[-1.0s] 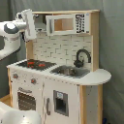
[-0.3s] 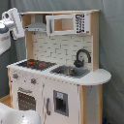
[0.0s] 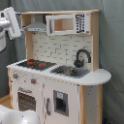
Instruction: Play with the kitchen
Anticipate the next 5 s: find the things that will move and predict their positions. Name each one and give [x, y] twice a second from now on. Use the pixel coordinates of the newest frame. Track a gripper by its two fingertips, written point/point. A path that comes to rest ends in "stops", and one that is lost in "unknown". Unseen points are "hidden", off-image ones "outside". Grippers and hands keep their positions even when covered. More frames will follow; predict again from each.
gripper: [21, 14]/[25, 25] [16, 13]/[20, 25] [11, 14]/[15, 27] [11, 17]/[15, 30] [12, 19]/[16, 32] [14, 21]/[18, 34] [27, 20]/[30, 34] [43, 23]/[44, 38] [51, 22]/[53, 36] [54, 20]/[55, 33] [53, 19]/[55, 32]

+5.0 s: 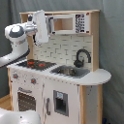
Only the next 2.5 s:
white toy microwave door: [68, 24] [69, 24] [69, 23] [70, 23] stops
gripper: [53, 19]/[55, 32] [52, 18]/[55, 30] [52, 17]/[54, 29] [51, 17]/[54, 28] [49, 16]/[52, 27] [46, 10]/[49, 22]

